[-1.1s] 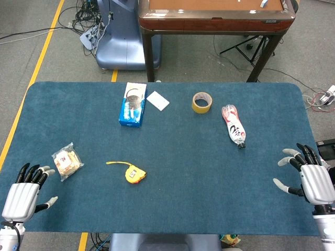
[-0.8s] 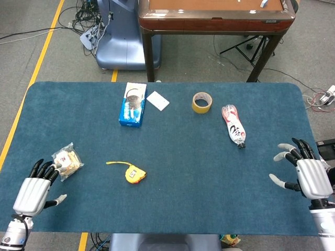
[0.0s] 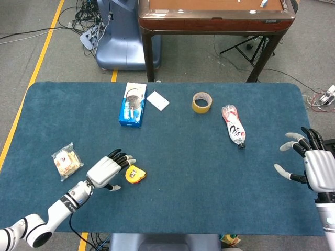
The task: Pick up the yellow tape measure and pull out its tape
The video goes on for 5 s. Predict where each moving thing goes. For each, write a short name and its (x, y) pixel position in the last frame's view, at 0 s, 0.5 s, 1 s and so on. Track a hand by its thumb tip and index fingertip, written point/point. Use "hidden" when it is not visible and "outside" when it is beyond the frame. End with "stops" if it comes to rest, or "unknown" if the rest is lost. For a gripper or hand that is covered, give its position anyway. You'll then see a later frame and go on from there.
yellow tape measure: (135, 174) (135, 174) (135, 175) (135, 176) (132, 169) (140, 166) (149, 165) (151, 166) (150, 165) stops
left robot hand: (120, 187)/(136, 161) (128, 186)/(143, 164) (128, 184)/(141, 165) (128, 184)/(138, 167) (129, 179)/(134, 161) (137, 177)/(142, 157) (145, 177)/(150, 155) (147, 178)/(153, 156) (147, 177)/(152, 155) stops
right robot hand: (275, 165)/(281, 150) (276, 166)/(281, 151) (277, 166)/(284, 152) (278, 166)/(284, 152) (256, 167)/(260, 151) (208, 168)/(208, 152) (176, 170)/(175, 154) (164, 169)/(163, 154) (160, 169)/(159, 156) (159, 169)/(160, 157) (161, 167)/(167, 160)

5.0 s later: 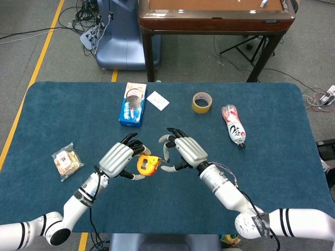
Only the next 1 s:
yellow tape measure: (148, 165) (148, 165) (138, 162)
left robot hand: (144, 176)/(150, 155) (144, 176)/(150, 155) (136, 174)/(140, 152)
right robot hand: (161, 167)/(167, 160) (162, 161)/(167, 159) (171, 156)/(176, 155)

